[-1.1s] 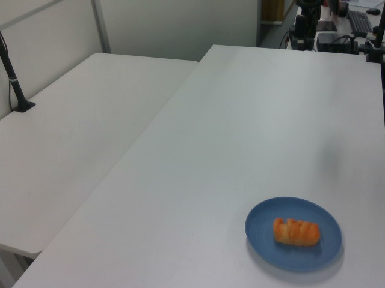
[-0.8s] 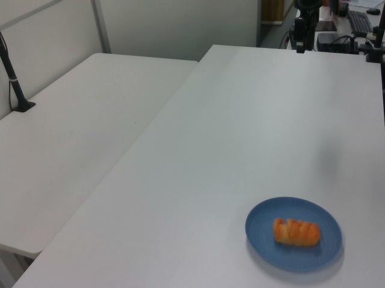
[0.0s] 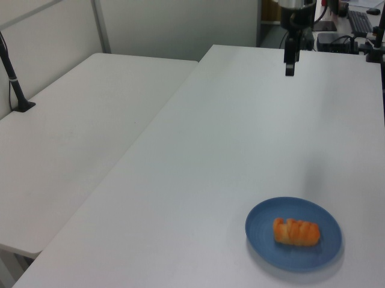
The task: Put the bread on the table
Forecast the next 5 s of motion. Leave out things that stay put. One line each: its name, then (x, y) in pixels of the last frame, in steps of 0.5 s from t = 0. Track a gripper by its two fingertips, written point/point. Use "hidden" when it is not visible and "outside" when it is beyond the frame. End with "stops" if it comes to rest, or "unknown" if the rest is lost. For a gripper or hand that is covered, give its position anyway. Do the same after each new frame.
golden bread roll: (296, 232) (296, 232) (296, 232) (296, 232) (296, 232) (294, 231) (283, 196) (279, 157) (290, 128) (313, 116) (321, 117)
gripper: (295, 63)/(290, 77) (294, 112)/(290, 130) (312, 173)/(310, 197) (311, 210)/(308, 237) (306, 219)/(303, 244) (302, 228)/(301, 239) (292, 198)/(289, 207) (278, 148)/(275, 155) (297, 126)/(294, 132) (323, 111)/(320, 117) (328, 103)/(322, 118)

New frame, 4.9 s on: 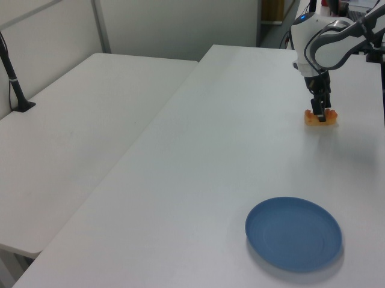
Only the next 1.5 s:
gripper: (328, 108)/(323, 120) (311, 87)/(306, 101) (296, 59)/(290, 74) (309, 37)/(302, 49)

